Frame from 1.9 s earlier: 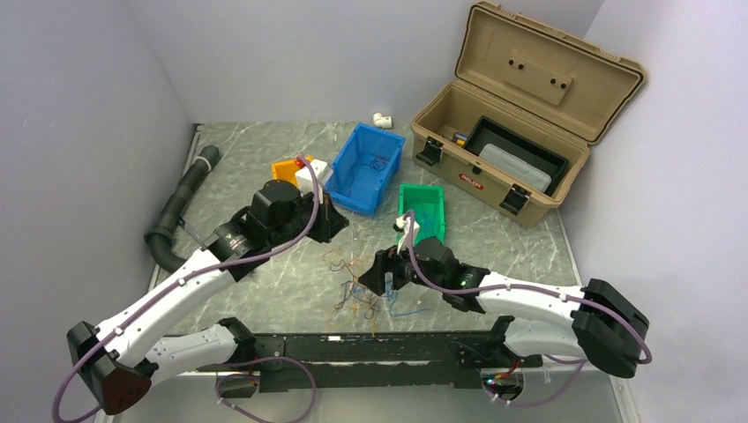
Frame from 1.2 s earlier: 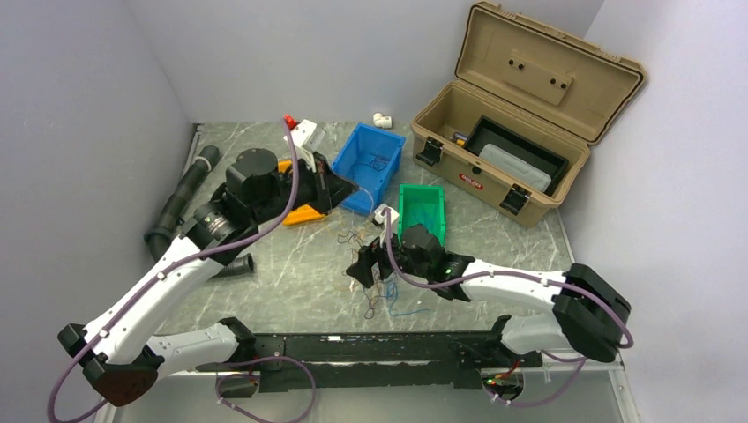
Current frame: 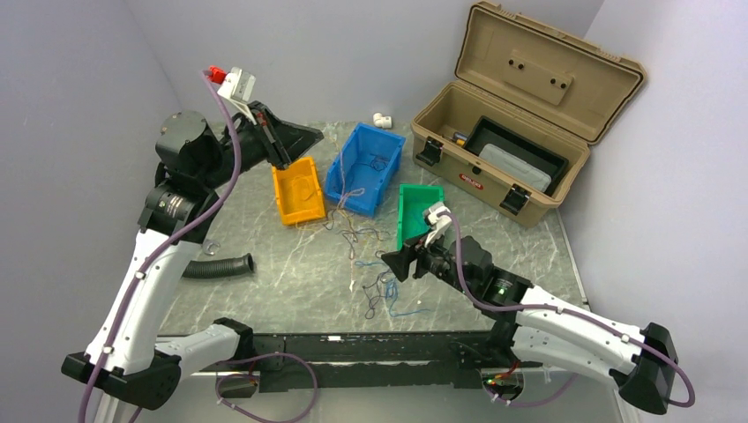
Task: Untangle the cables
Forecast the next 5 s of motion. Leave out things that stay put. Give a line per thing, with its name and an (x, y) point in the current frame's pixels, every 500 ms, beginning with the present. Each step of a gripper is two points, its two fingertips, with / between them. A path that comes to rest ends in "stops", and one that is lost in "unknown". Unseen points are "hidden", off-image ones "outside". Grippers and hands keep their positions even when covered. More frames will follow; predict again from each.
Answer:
long yellow cable: (345, 201) (343, 200) (344, 202) (361, 206) (363, 212) (368, 212) (404, 219) (383, 227) (382, 235) (381, 238) (372, 243)
orange-yellow cable: (351, 231) (342, 229) (343, 229) (390, 235) (439, 235) (453, 227) (425, 234) (403, 243) (395, 251) (390, 254) (377, 269)
thin dark cable: (354, 235) (345, 236) (344, 239) (390, 248) (450, 252) (459, 241) (430, 247) (397, 250) (392, 257) (389, 259) (374, 267)
robot's left gripper: (322, 133)/(322, 133) (326, 143)/(326, 143) (328, 147)/(328, 147) (308, 146)/(308, 146) (249, 184)/(249, 184) (261, 187)/(261, 187) (285, 200)/(304, 205) (327, 214)/(346, 233) (347, 213)/(360, 231) (371, 230)/(376, 230) (377, 227)/(377, 227)
robot's right gripper: (383, 255)/(402, 241) (376, 250)/(393, 235) (349, 246)/(365, 227) (388, 237)/(389, 237) (461, 249)/(461, 249) (465, 240)/(465, 240) (431, 235)/(431, 235) (408, 236)/(408, 236) (399, 240)/(399, 240) (399, 240)/(399, 240) (399, 247)/(400, 246)

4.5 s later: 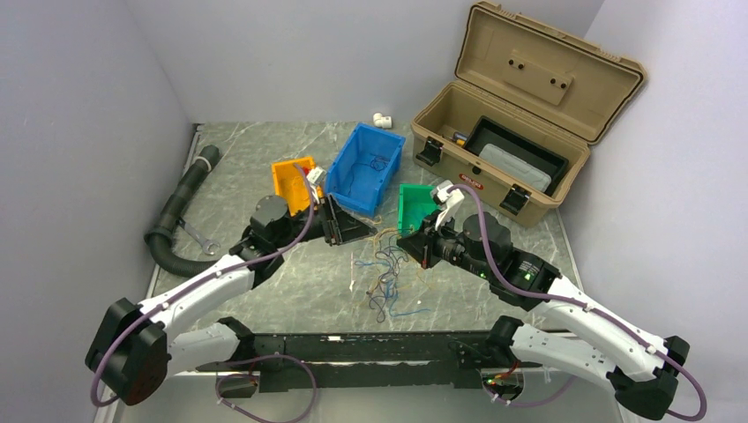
long yellow cable: (381, 238) (372, 243) (366, 255) (363, 259) (363, 259) (362, 254) (362, 240) (360, 231) (354, 235) (346, 233) (356, 230)
orange-yellow cable: (390, 254) (376, 269) (368, 282) (364, 287) (364, 287) (371, 280) (392, 258) (421, 247) (466, 257) (488, 261) (474, 248)
thin dark cable: (389, 259) (374, 268) (361, 268) (356, 268) (355, 268) (360, 263) (375, 247) (405, 241) (461, 254) (487, 260) (473, 251)
robot's left gripper: (372, 230)/(376, 230) (377, 227)/(377, 227) (376, 233)/(376, 233) (374, 234)/(374, 234) (374, 234)/(374, 234) (374, 234)/(374, 234) (365, 230)/(365, 230) (306, 211)/(306, 211) (247, 209)/(247, 209) (165, 212)/(165, 212) (278, 189)/(278, 189)
robot's right gripper: (399, 240)/(399, 240) (399, 248)/(400, 247) (388, 266)/(397, 255) (380, 277)/(389, 268) (381, 283)/(389, 276) (379, 279)/(382, 277) (396, 262)/(396, 262) (463, 236)/(464, 236) (529, 235)/(529, 235) (557, 240)/(557, 240) (497, 225)/(498, 225)

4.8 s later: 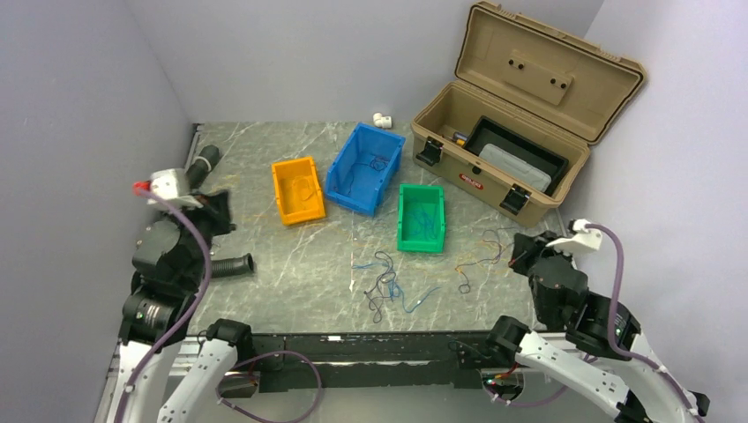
long yellow cable: (339, 228) (391, 234) (410, 223) (424, 219) (431, 221) (432, 240) (432, 261) stops
orange-yellow cable: (484, 258) (454, 225) (462, 202) (467, 196) (470, 199) (472, 198) stops
thin dark cable: (482, 259) (454, 232) (458, 208) (461, 203) (462, 208) (464, 204) (466, 199) (470, 203) (467, 206) stops
robot's left gripper: (227, 189)/(227, 189) (326, 221)/(326, 221) (355, 226)/(356, 226) (384, 225)/(385, 225) (415, 232)/(417, 236) (435, 218)/(445, 238) (447, 216)/(457, 236) (419, 220)/(432, 246) (391, 216)/(408, 241) (389, 222)/(407, 249) (417, 218)/(431, 242)
robot's right gripper: (519, 233)/(519, 233) (475, 198)/(475, 198) (473, 160)/(473, 160) (480, 154)/(481, 154) (483, 155)/(483, 155) (483, 156)/(484, 156) (493, 157)/(493, 157) stops

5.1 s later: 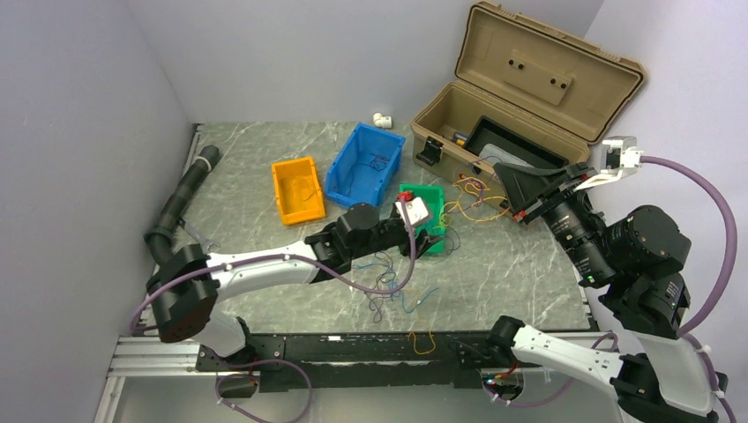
long yellow cable: (430, 263) (432, 266) (391, 277) (353, 282) (332, 259) (317, 234) (313, 195) (310, 193) (305, 191) stops
orange-yellow cable: (477, 201) (478, 196) (508, 207) (525, 222) (483, 259) (452, 284) stops
thin dark cable: (465, 207) (466, 204) (508, 222) (533, 241) (482, 261) (445, 276) stops
robot's left gripper: (431, 215)/(442, 238) (452, 229)/(452, 229) (346, 217)/(346, 217) (331, 223)/(331, 223) (335, 207)/(335, 207) (345, 169)/(345, 169) (348, 143)/(348, 143) (340, 131)/(340, 131) (298, 130)/(298, 130) (291, 154)/(291, 154) (279, 151)/(279, 151)
robot's right gripper: (496, 162)/(496, 162) (499, 161)/(499, 161) (558, 179)/(558, 179) (543, 199)/(543, 199) (472, 234)/(475, 234) (393, 259)/(419, 240) (355, 271)/(368, 244) (333, 247)/(334, 245) (314, 199)/(314, 199) (305, 176)/(305, 176) (296, 171)/(296, 171)

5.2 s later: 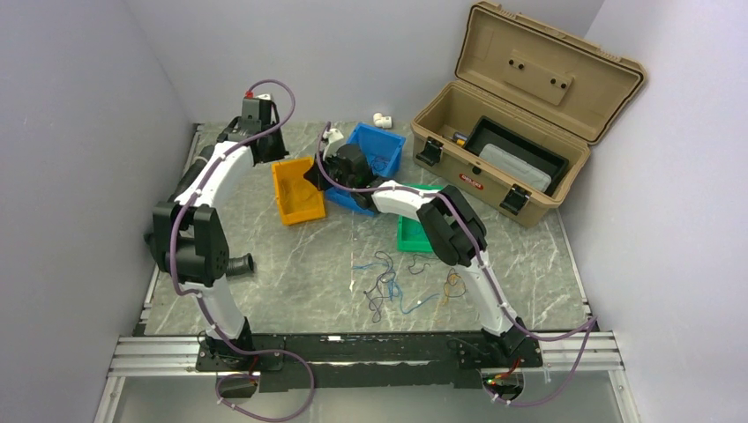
robot's left gripper: (281, 155)/(281, 155) (284, 150)/(284, 150) (291, 160)/(291, 160) (278, 163)/(299, 159) (277, 144)/(300, 141) (284, 144)/(304, 139) (292, 147)/(306, 144) (299, 154)/(301, 154) (296, 152)/(296, 152) (285, 148)/(285, 148) (287, 174)/(287, 174)
robot's right gripper: (304, 177)/(304, 176) (303, 173)/(312, 167) (321, 177)/(331, 172) (335, 179)/(347, 172) (350, 186)/(362, 180) (363, 191)/(375, 185) (368, 196)/(381, 190) (372, 194)/(385, 187) (377, 191)/(390, 186) stops

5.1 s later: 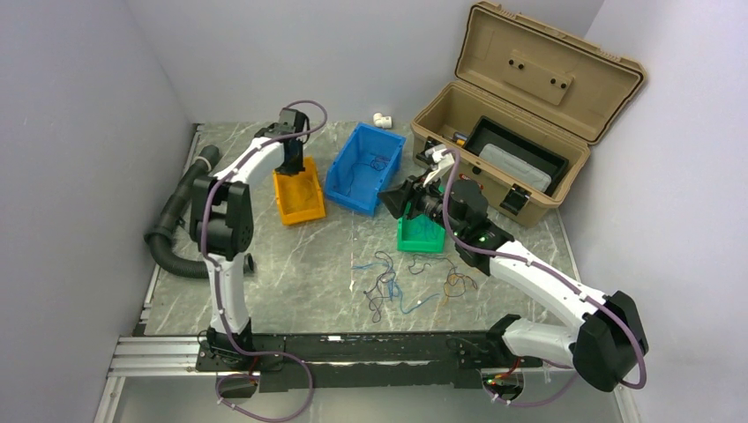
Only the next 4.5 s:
orange-yellow cable: (452, 284) (452, 284) (452, 284) (452, 284) (452, 284) (452, 284) (456, 274) (453, 250) (425, 242) (410, 249)
thin dark cable: (444, 275) (444, 275) (444, 275) (444, 275) (444, 275) (444, 275) (445, 268) (440, 261) (427, 273) (421, 279)
robot's left gripper: (291, 175)/(291, 175) (292, 183)/(292, 183) (287, 179)/(296, 180) (276, 158)/(299, 159) (279, 170)/(314, 175) (330, 218)/(360, 232) (332, 218)/(361, 233) (347, 220)/(371, 239) (366, 215)/(384, 238) (388, 226)/(393, 255)
robot's right gripper: (379, 193)/(392, 187) (384, 193)/(397, 187) (390, 199)/(405, 194) (417, 209)/(438, 207) (454, 232)/(480, 241) (469, 257)/(488, 275) (475, 269)/(476, 270) (465, 226)/(465, 226) (417, 236)/(417, 236) (406, 231)/(406, 231)

